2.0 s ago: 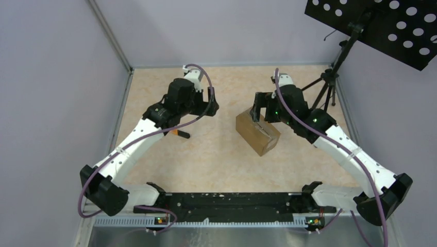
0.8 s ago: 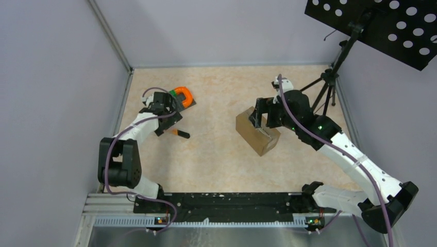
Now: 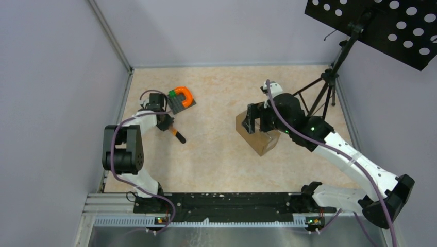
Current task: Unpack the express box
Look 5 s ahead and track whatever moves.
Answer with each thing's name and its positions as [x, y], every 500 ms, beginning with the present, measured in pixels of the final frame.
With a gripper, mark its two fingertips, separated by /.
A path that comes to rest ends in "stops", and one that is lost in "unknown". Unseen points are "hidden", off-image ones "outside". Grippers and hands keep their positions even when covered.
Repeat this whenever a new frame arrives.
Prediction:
orange and black utility knife: [175, 133] [186, 142] [197, 136] hidden hidden [205, 121] [212, 105] [214, 96] [215, 90] [218, 92] [220, 93]
robot's left gripper: [169, 127]/[171, 125] [182, 136]/[184, 134] [196, 135]/[199, 133] [199, 134]/[202, 132] [197, 135]/[202, 131] [194, 120]/[207, 109] [197, 100]/[205, 94] [203, 96]/[204, 93] [211, 90]/[207, 89] [214, 81]/[209, 79] [215, 78]/[213, 78]
robot's right gripper: [243, 123]/[261, 118] [217, 140]/[234, 128] [201, 149]/[214, 137] [201, 149]/[208, 144] [206, 146]/[209, 143] [212, 127]/[215, 126] [217, 112]/[219, 113] [216, 102]/[216, 105] [222, 98]/[219, 101] [223, 99]/[221, 103] [226, 100]/[223, 104]

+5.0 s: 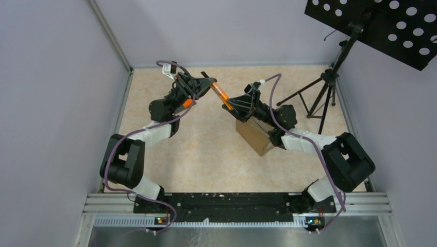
orange and black utility knife: [221, 93] [218, 100] [220, 101] [221, 102] [223, 103] [223, 102] [222, 98] [224, 98] [225, 99] hidden hidden
robot's left gripper: [215, 78]/[213, 78] [212, 78]/[212, 78] [216, 81]/[216, 81] [219, 85]/[217, 83] [222, 96]/[220, 95] [218, 94]/[218, 94] [217, 90]/[217, 90] [219, 90]/[219, 90] [227, 98]/[224, 95] [225, 115]/[231, 111] [223, 130]/[233, 126]
robot's right gripper: [226, 100]/[223, 104] [225, 98]/[224, 106] [218, 107]/[224, 107] [219, 109]/[220, 109] [223, 112]/[224, 112] [221, 113]/[228, 111] [223, 104]/[227, 105] [225, 102]/[227, 103] [231, 103]/[233, 104] [275, 111]/[278, 111] [277, 120]/[280, 120]

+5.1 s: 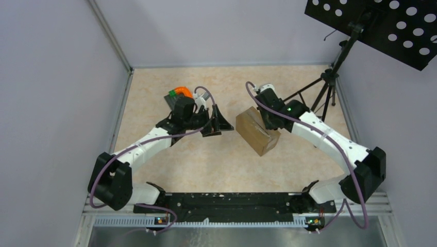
taped cardboard box: [257, 132] [248, 139] [242, 144] [242, 144] [239, 144] [237, 141] [237, 139] [237, 139] [237, 140] [234, 143] [234, 143]
robot's left gripper: [222, 132]/[233, 128] [221, 140]/[232, 135] [217, 144]/[229, 139] [216, 142]/[227, 139] [221, 132]/[231, 129] [226, 120]/[236, 118] [213, 113]/[225, 110] [211, 134]/[220, 131] [214, 133]/[223, 129] [215, 131]/[224, 127] [214, 130]/[222, 126]
robot's right gripper: [270, 123]/[273, 122] [252, 128]/[254, 127] [261, 123]/[264, 122] [270, 133]/[272, 132] [267, 148]/[270, 146] [266, 152]/[269, 150] [271, 138]/[273, 137] [255, 116]/[258, 114] [253, 135]/[256, 133] [251, 139]/[253, 137] [243, 123]/[246, 121]

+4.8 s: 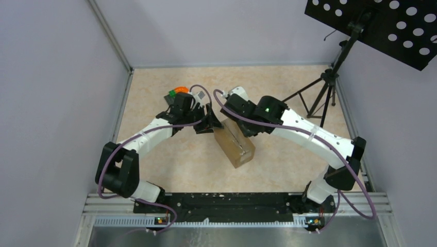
robot's left gripper: [214, 130]/[223, 127] [213, 132]/[221, 128] [215, 132]/[222, 129] [214, 132]/[221, 129] [214, 132]/[221, 129] [214, 133]/[221, 129] [213, 133]/[220, 129] [209, 125]/[219, 121] [223, 118]/[230, 111] [225, 122]/[231, 115] [225, 122]/[232, 116]
robot's right gripper: [249, 128]/[251, 127] [235, 125]/[238, 123] [233, 129]/[235, 127] [231, 129]/[234, 127] [232, 130]/[234, 128] [233, 133]/[235, 131] [235, 136]/[238, 134] stops

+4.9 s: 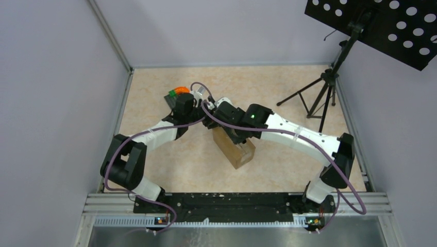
taped cardboard box: [234, 144] [234, 144] [234, 144] [234, 143] [234, 143] [233, 143] [228, 138] stops
orange and black utility knife: hidden [242, 139] [245, 141] [248, 143] [251, 145] [249, 144] [243, 137] [240, 135] [240, 135] [242, 137] [245, 139]
robot's left gripper: [225, 122]/[231, 115] [225, 122]/[232, 116] [225, 122]/[232, 116] [226, 122]/[232, 116] [226, 121]/[232, 115] [221, 116]/[228, 110] [214, 102]/[222, 96] [223, 111]/[230, 104] [223, 119]/[230, 111] stops
robot's right gripper: [236, 138]/[238, 136] [240, 142]/[242, 140] [244, 145]/[246, 143] [247, 147]/[249, 146] [249, 149]/[251, 147] [247, 147]/[250, 146] [240, 141]/[243, 139] [238, 139]/[240, 137] [238, 139]/[240, 137] [240, 140]/[243, 139] [244, 143]/[246, 142]

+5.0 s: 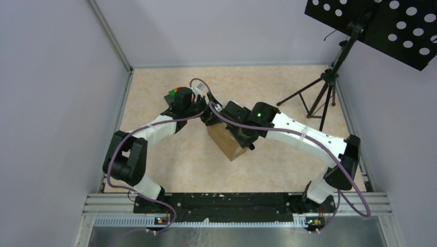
orange and black utility knife: [246, 139] [248, 142] [251, 144] [254, 146] [257, 149] [261, 153] [264, 154] [268, 151] [270, 152] [262, 150] [257, 134]
robot's left gripper: [223, 119]/[230, 112] [223, 119]/[230, 112] [223, 119]/[230, 112] [223, 119]/[230, 112] [223, 119]/[229, 111] [223, 119]/[229, 111] [223, 119]/[229, 111] [223, 116]/[230, 108] [206, 97]/[217, 92] [200, 116]/[207, 113] [208, 126]/[214, 124]
robot's right gripper: [244, 143]/[246, 142] [247, 146]/[249, 144] [250, 148]/[252, 146] [252, 150]/[254, 148] [255, 152]/[257, 151] [259, 156]/[261, 155] [261, 159]/[264, 157] [266, 152]/[269, 151] [271, 156]/[273, 155] [261, 156]/[263, 156] [259, 135]/[261, 135]

